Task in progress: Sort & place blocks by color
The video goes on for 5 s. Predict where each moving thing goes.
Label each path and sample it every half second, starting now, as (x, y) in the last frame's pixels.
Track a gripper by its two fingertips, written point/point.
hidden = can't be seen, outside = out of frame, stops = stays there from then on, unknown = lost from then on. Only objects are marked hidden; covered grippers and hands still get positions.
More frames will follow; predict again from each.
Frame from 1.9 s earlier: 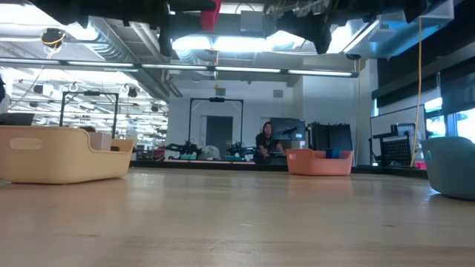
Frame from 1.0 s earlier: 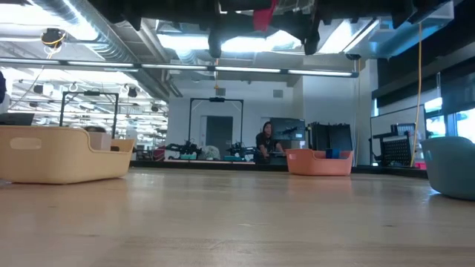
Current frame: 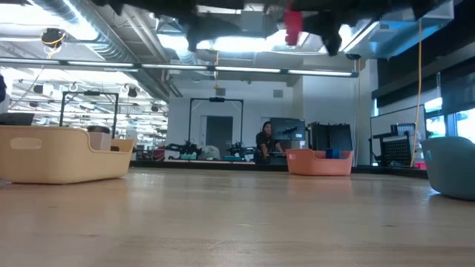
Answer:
red block: (293, 25) (320, 16) (330, 12) (331, 11) (363, 14) hidden hidden hidden hidden hidden hidden
robot's left gripper: (246, 29)/(250, 7) (203, 13)/outside (201, 9)/outside (201, 10)/outside (201, 11)/outside (200, 13)/outside (200, 13)/outside (200, 13)/outside (200, 12)/outside (201, 4)/outside (202, 3)/outside
robot's right gripper: (288, 10)/(287, 24) outside/(327, 12) (328, 0)/(325, 14) outside/(326, 13) outside/(333, 6) outside outside outside outside outside/(319, 25) outside

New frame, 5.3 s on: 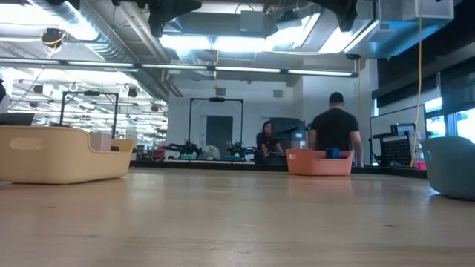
robot's left gripper: (202, 4)/outside (202, 4)/outside (202, 4)/outside (201, 5)/outside (201, 5)/outside (197, 0)/outside (186, 6)/outside outside (129, 37)/(129, 37) (119, 68)/(119, 68) (122, 72)/(122, 72)
robot's right gripper: outside outside (307, 46)/(316, 63) (329, 135)/(344, 136) (323, 149)/(339, 149) (299, 66)/(303, 81) outside outside outside outside/(296, 3) outside/(362, 6)

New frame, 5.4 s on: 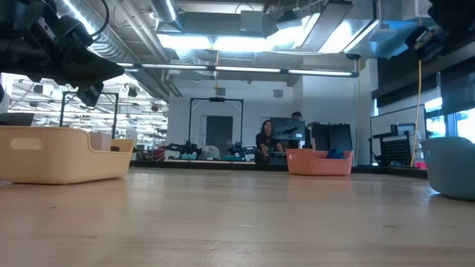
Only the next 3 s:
robot's right gripper: outside (437, 5)/(437, 5) (390, 57)/(390, 57) (383, 65)/(381, 67) stops

